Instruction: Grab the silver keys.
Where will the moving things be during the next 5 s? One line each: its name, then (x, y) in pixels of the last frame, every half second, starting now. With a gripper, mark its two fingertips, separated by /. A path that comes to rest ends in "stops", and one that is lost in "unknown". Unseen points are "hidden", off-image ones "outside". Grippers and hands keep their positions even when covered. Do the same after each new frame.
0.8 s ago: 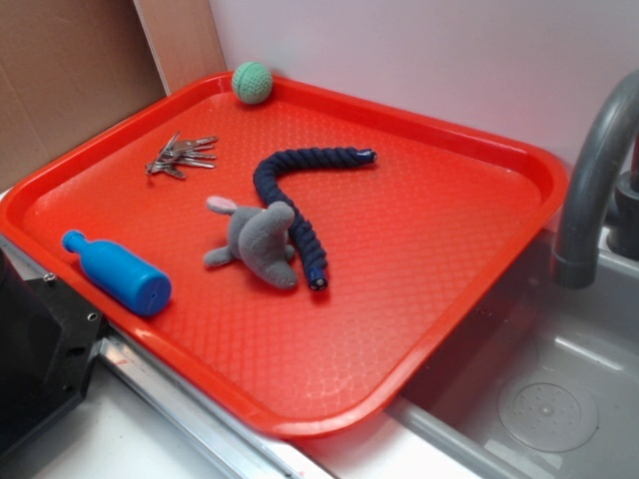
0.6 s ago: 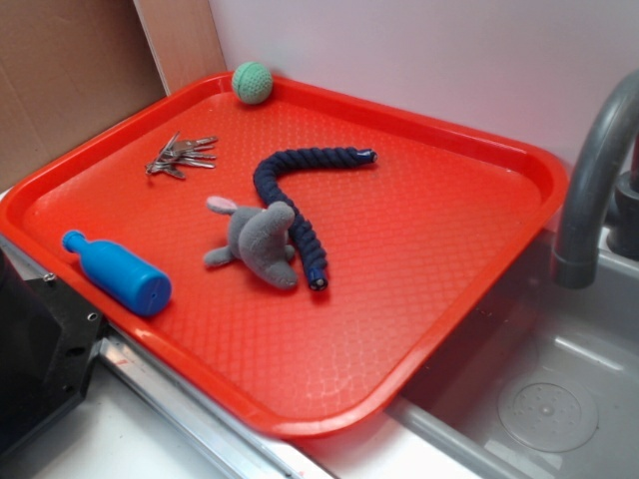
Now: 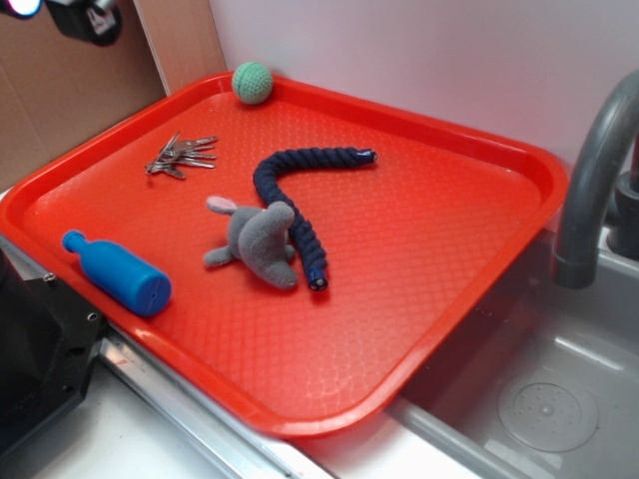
silver keys: (182, 156) (182, 156) (182, 156) (182, 156) (182, 156) (182, 157) (182, 157) (182, 156) (189, 149) (191, 145) (187, 154)
blue plastic bottle: (120, 274) (120, 274) (120, 274) (120, 274) (120, 274) (120, 274) (120, 274) (120, 274) (131, 267) (137, 263) (127, 270)
robot's right gripper: (34, 18)/(98, 37) (91, 69)/(159, 93) (94, 126)/(152, 143) (107, 126)/(162, 145) (111, 110)/(168, 126) (132, 118)/(185, 135) (158, 141)/(206, 163) (158, 142)/(206, 164) (161, 156)/(206, 178) (169, 156)/(196, 169) (166, 146)/(179, 154)

